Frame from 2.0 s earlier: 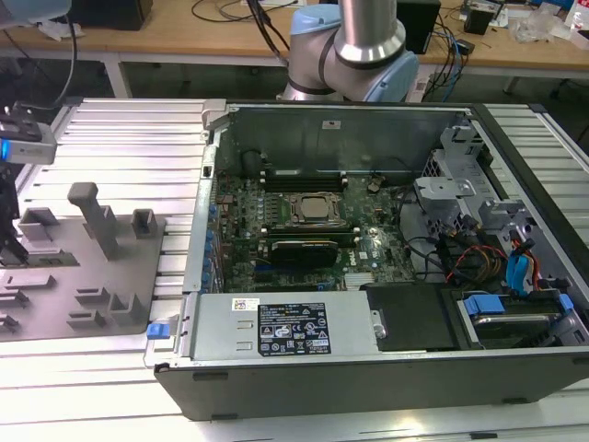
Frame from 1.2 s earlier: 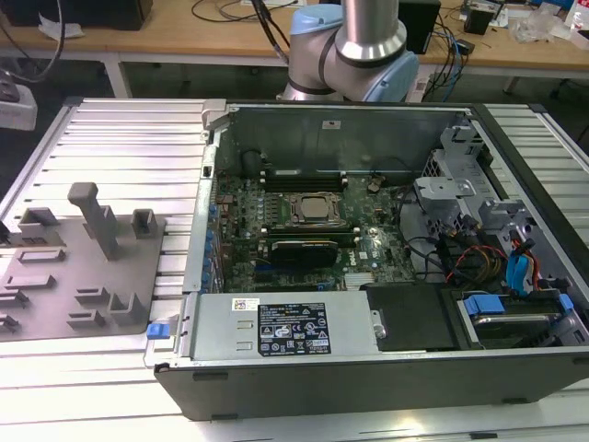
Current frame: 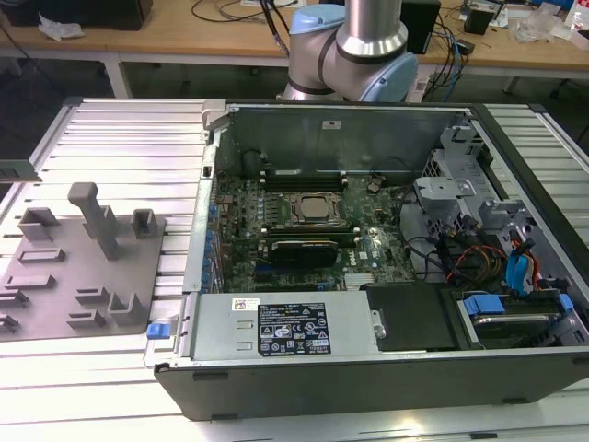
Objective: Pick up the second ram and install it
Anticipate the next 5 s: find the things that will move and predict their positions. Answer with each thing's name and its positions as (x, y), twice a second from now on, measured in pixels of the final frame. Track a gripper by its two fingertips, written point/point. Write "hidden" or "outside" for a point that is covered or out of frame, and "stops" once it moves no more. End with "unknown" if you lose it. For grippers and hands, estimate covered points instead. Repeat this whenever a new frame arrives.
green RAM stick: (0, 171) (2, 171) (19, 171) (60, 170) (101, 168) (132, 168) (163, 167) (193, 166) (215, 166) (223, 166) (236, 169)
gripper: outside outside (25, 165)/(24, 167) (67, 165)/(66, 166) (115, 163)/(114, 164) (144, 161)/(143, 163) (195, 160)/(195, 162) (217, 161)/(217, 162) (220, 161)/(220, 163) (232, 161)/(232, 163) (239, 163)/(239, 165)

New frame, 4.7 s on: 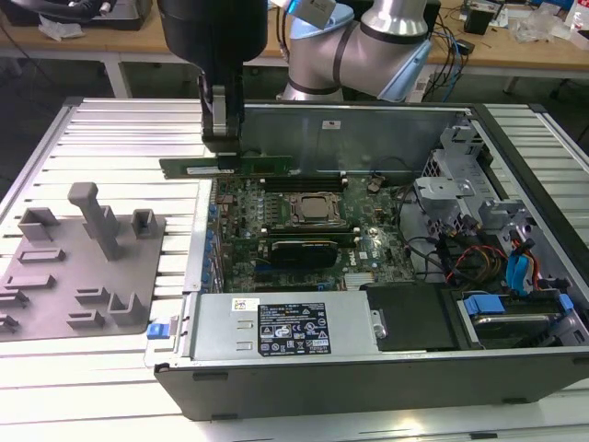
green RAM stick: (226, 167) (243, 171) (260, 176) (280, 180) (289, 185) (298, 192) (309, 197) (320, 199) (321, 202) (321, 207) (320, 211)
gripper: (232, 161)/(232, 163) (247, 166)/(247, 168) (270, 170)/(270, 172) (289, 173)/(289, 175) (294, 181)/(294, 182) (297, 188)/(297, 189) (310, 193)/(310, 194) (323, 195)/(323, 197) (326, 193)/(327, 194) (324, 198)/(325, 200) (323, 204)/(323, 206)

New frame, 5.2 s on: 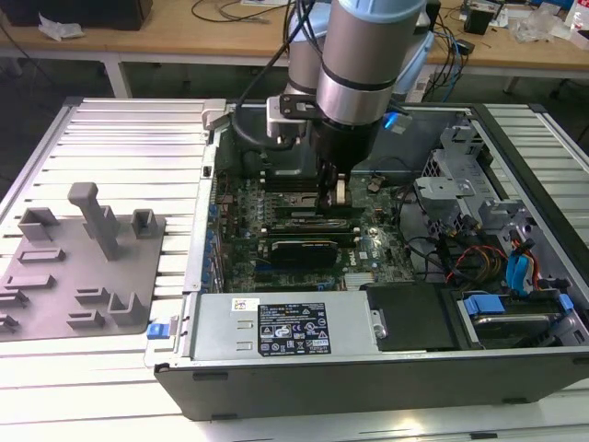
green RAM stick: (319, 213) (317, 218) (315, 223) (314, 224) stops
gripper: (322, 209)/(322, 210) (319, 216)/(319, 217) (317, 219)/(317, 221) (315, 221)/(316, 222) stops

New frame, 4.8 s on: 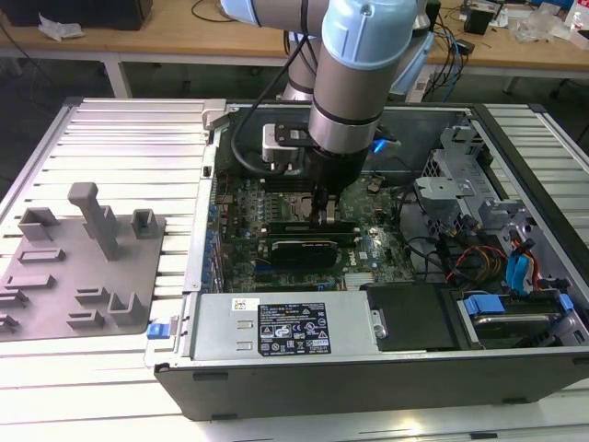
gripper: (316, 224)/(316, 226) (316, 222)/(316, 228) (318, 207)/(318, 211) (320, 195)/(320, 195) (320, 195)/(320, 195) (320, 195)/(320, 195) (329, 196)/(329, 196) (353, 201)/(353, 201) (357, 209)/(357, 209) (350, 219)/(350, 220) (349, 223)/(349, 224)

